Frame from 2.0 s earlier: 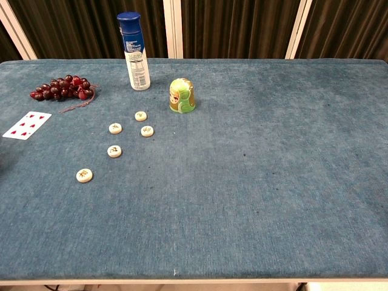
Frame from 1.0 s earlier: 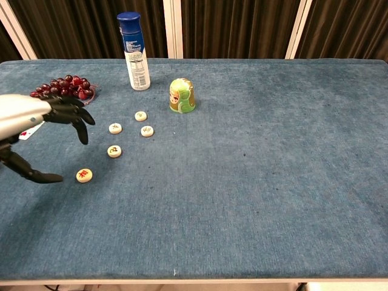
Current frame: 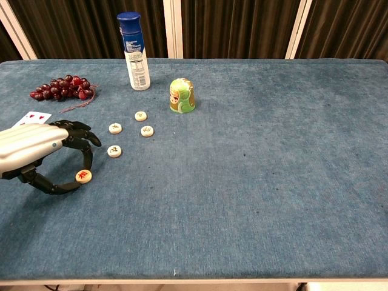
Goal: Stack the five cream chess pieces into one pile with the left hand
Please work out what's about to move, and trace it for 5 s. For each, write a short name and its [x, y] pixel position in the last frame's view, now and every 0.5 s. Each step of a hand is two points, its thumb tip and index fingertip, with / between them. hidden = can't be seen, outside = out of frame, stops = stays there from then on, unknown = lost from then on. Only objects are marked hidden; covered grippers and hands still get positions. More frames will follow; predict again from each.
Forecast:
cream chess piece: [84, 176] [92, 158] [119, 144] [114, 144] [113, 146] stops
left hand: [79, 184]/[87, 169] [87, 164]/[95, 150] [116, 150]/[121, 137] [111, 150]/[117, 138] [110, 152]/[115, 140] [110, 153]/[115, 139] [106, 131]/[112, 116] [115, 129]/[120, 114] [113, 133]/[117, 121] [113, 135]/[117, 123] [114, 136]/[119, 123]

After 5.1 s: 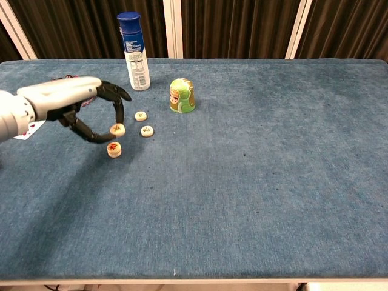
cream chess piece: [118, 130] [113, 142] [110, 144] stops
cream chess piece: [147, 131] [147, 131] [147, 131] [147, 131] [147, 131] [147, 131] [147, 131] [147, 131] [147, 130] [138, 111] [112, 136]
left hand: [114, 136]/[119, 123] [110, 148]/[115, 136] [108, 149]/[112, 137] [108, 149]/[112, 137] [109, 152]/[115, 138] [125, 127]/[133, 111] [145, 129]/[150, 116] [148, 135]/[152, 122] [146, 135]/[149, 124] [136, 116]/[139, 105] [109, 142]/[113, 129]

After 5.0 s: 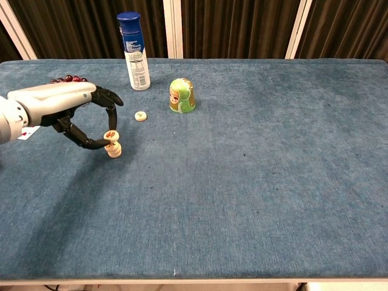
cream chess piece: [141, 116] [141, 116] [141, 116] [141, 116] [141, 116] [141, 116] [141, 116] [140, 116] [140, 117] [136, 109] [113, 120]
left hand: [109, 142]/[113, 129] [107, 145]/[110, 132] [107, 147]/[110, 134] [107, 147]/[112, 134] [112, 138]/[122, 118] [129, 117]/[138, 98] [141, 116]/[145, 101] [143, 121]/[146, 109] [140, 122]/[141, 112] [135, 114]/[137, 104] [111, 127]/[116, 114]

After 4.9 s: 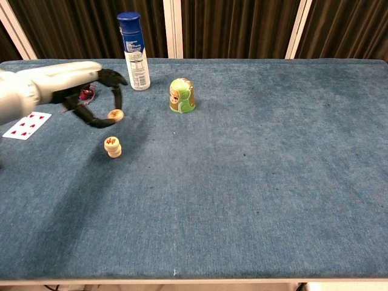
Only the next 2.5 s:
cream chess piece: [116, 115] [106, 135] [113, 136] [112, 137] stops
left hand: [113, 121]/[118, 109] [103, 142]/[109, 128] [112, 142]/[115, 129] [111, 144]/[115, 131] [109, 143]/[113, 131] [107, 141]/[113, 128]

